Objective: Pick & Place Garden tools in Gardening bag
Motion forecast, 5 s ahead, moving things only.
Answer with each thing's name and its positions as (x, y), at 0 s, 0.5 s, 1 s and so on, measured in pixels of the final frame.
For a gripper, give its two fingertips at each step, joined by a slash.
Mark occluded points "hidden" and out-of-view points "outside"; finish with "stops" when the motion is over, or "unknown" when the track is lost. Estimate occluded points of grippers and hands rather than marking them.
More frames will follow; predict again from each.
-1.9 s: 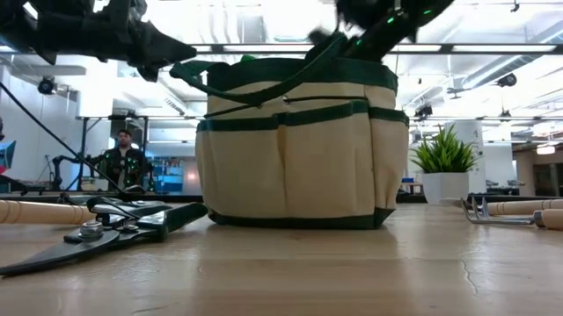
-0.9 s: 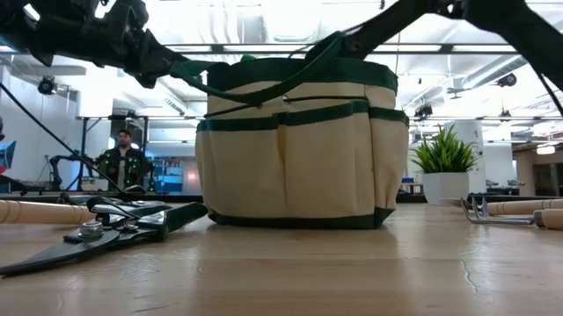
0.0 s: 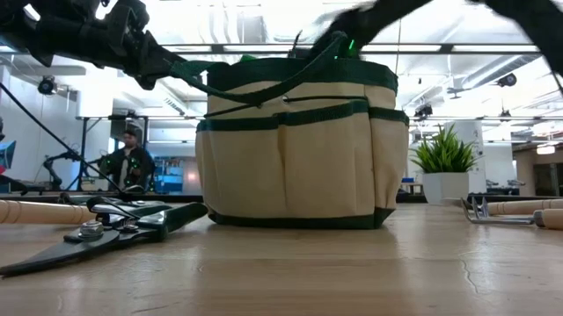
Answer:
red and black gardening gloves: hidden (342, 4) (338, 3) (332, 1) (328, 1) (331, 17) (322, 48) (315, 70) (313, 77) (311, 74) hidden
robot's right gripper: (312, 160)/(315, 160) (335, 35)/(334, 35) outside/(329, 1) outside outside (319, 27)/(320, 32) (320, 54)/(322, 58) (309, 85)/(311, 88) (307, 76)/(315, 92) (310, 72)/(319, 90) (336, 16)/(340, 38)

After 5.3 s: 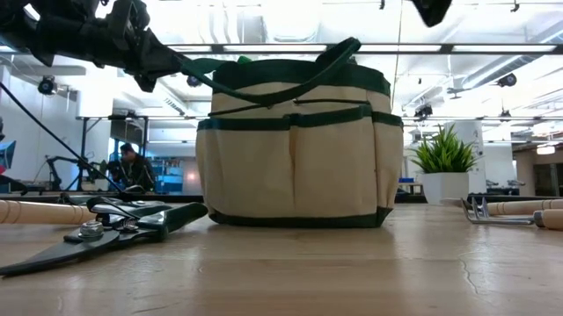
wooden-handled trowel: (505, 207) (505, 207) (505, 207) (505, 207) (505, 207) (505, 207) (506, 204) (498, 190) (447, 134) (417, 67) (400, 75)
robot's right gripper: outside (455, 65)/(467, 83) (449, 155)/(470, 156) (445, 192)/(464, 183) (457, 203)/(475, 192) (461, 216)/(479, 204) (463, 214)/(473, 207) (489, 204)/(489, 204) (444, 127)/(444, 127) (399, 42)/(399, 42) (390, 45)/(390, 45)

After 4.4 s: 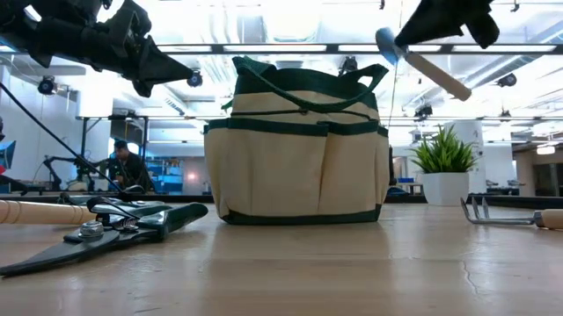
wooden-handled trowel: (421, 65) (403, 74) (391, 73) (383, 70) (371, 82) (365, 95) (364, 106) (364, 115) (365, 115) (366, 112) (366, 110)
robot's left gripper: (192, 73)/(192, 72) (194, 64)/(194, 63) stops
robot's right gripper: (397, 44)/(397, 44) (394, 44)/(394, 44) (381, 39)/(381, 39) (375, 40)/(375, 40) (363, 55)/(363, 56) (358, 60)/(358, 61) (354, 84)/(354, 84) (349, 97)/(349, 97) (341, 90)/(343, 91) (338, 91)/(357, 96) (346, 47)/(362, 55)

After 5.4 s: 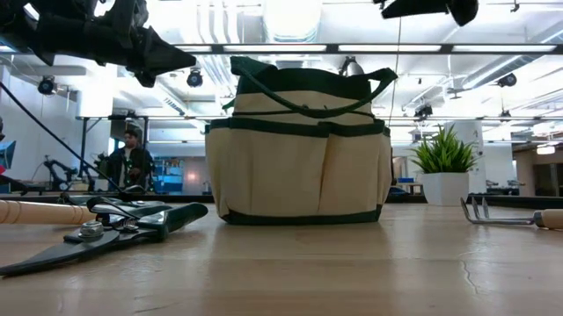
wooden-handled hand rake: (541, 217) (541, 217) (541, 217) (541, 217) (541, 217) (541, 217) (541, 217) (537, 207) (498, 111) (442, 29) (413, 3)
robot's left gripper: (195, 60)/(195, 59) (191, 79)/(191, 79) (188, 88)/(188, 88) stops
robot's right gripper: (375, 1)/(383, 14) (446, 48)/(449, 57) (513, 89)/(516, 97) (540, 136)/(545, 141) (555, 177)/outside (549, 201)/(561, 201) (561, 235)/outside (552, 228)/(556, 227) (492, 131)/(496, 133) (423, 3)/(425, 9) outside

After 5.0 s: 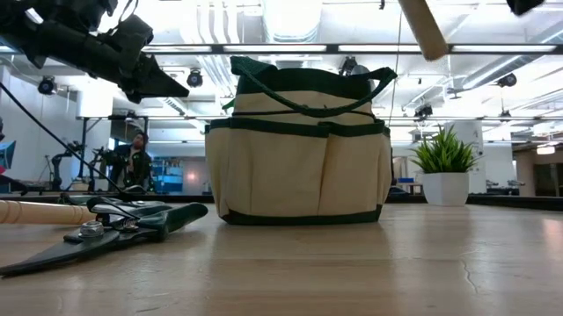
wooden-handled hand rake: (413, 3) (398, 48) (382, 58) (371, 46) (361, 64) (356, 73) (359, 91) (361, 109) (359, 107) (357, 101) (361, 98)
robot's right gripper: outside (384, 36)/(388, 40) (370, 55)/(374, 59) (363, 40)/(368, 44) (353, 56)/(359, 59) (340, 74)/(345, 77) (354, 94)/(360, 96) (351, 116)/(356, 118) (340, 113)/(355, 117) (320, 95)/(352, 100) (334, 70)/(361, 74)

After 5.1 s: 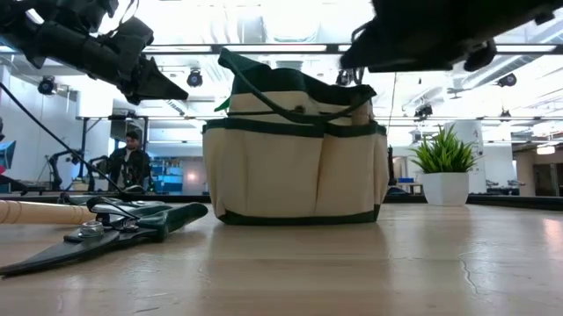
wooden-handled hand rake: (362, 98) (376, 102) (378, 105) stops
robot's right gripper: (343, 64)/(368, 69) (361, 94)/(385, 101) (379, 94)/(399, 99) (388, 100)/(409, 105) (561, 88)/(558, 85) outside outside outside (419, 35)/(419, 36) (425, 81)/(425, 81) (426, 108)/(426, 108)

